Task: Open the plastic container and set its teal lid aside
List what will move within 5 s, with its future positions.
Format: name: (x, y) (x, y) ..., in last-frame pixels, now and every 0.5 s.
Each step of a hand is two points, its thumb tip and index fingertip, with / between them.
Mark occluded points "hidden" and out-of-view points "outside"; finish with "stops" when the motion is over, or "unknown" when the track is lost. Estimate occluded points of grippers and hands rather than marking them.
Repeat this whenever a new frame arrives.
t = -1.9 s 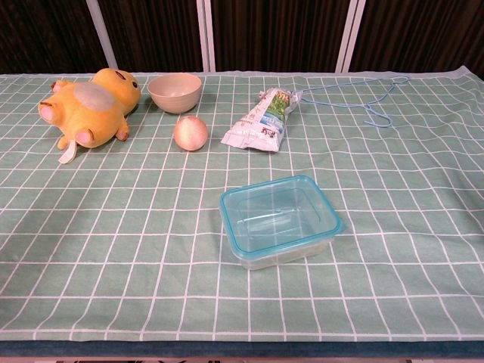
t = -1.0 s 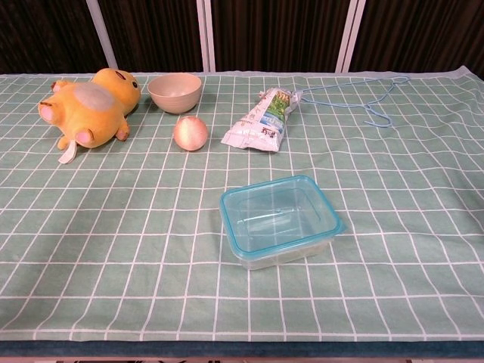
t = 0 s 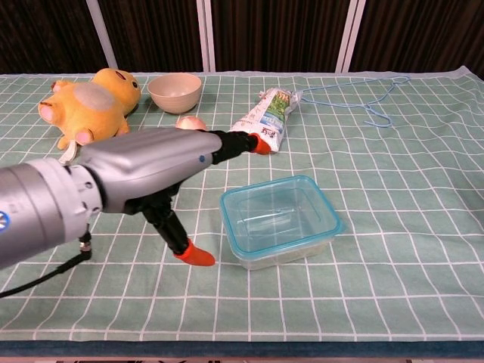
teal plastic lid: (280, 215) (280, 215) (278, 205) (275, 191) (277, 189) (282, 182) (266, 182) (254, 186) (257, 190) (262, 196) (266, 200)
clear plastic container: (280, 225) (280, 225) (278, 216) (274, 203) (276, 201) (280, 194) (265, 194) (253, 198) (256, 202) (262, 208) (266, 212)
left robot hand: (213, 262)/(269, 150) (250, 264)/(291, 162) (264, 251)/(294, 159) (253, 231)/(276, 147) (258, 230)/(280, 153) (261, 222)/(283, 146) (241, 219)/(271, 148) (220, 221)/(265, 153) (219, 226)/(268, 156) (225, 232)/(273, 162) (230, 236)/(277, 166)
right robot hand: outside outside outside outside outside outside outside outside (410, 250)/(385, 129) (379, 261)/(360, 144) (341, 272)/(332, 160)

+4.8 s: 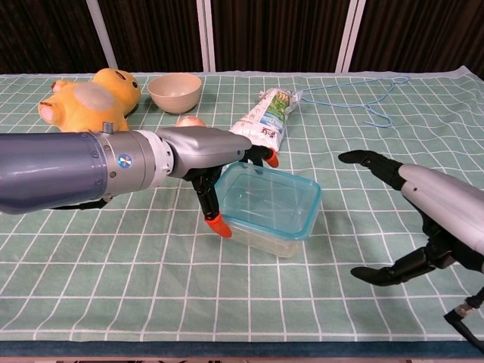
teal plastic lid: (266, 200) (267, 200) (268, 201) (269, 202) (270, 199) (275, 194) (277, 184) (279, 171) (298, 150) (342, 137) (359, 139)
clear plastic container: (265, 212) (266, 211) (267, 213) (268, 215) (269, 215) (272, 216) (272, 220) (270, 230) (269, 237) stops
left robot hand: (230, 236)/(277, 166) (231, 235)/(277, 166) (232, 237)/(278, 169) (233, 239)/(278, 171) (232, 239)/(278, 172) (236, 240)/(286, 170) (233, 235)/(287, 162) (227, 217)/(279, 138) (204, 187)/(254, 101) (159, 163)/(207, 70) (94, 159)/(147, 57)
right robot hand: (352, 271)/(340, 157) (319, 273)/(317, 166) (305, 258)/(310, 157) (294, 245)/(306, 147) (293, 234)/(310, 137) (295, 222)/(311, 131) (302, 204)/(307, 173) (309, 180)/(312, 174) (320, 148)/(323, 142) (352, 122)/(353, 106) (396, 100)/(415, 44)

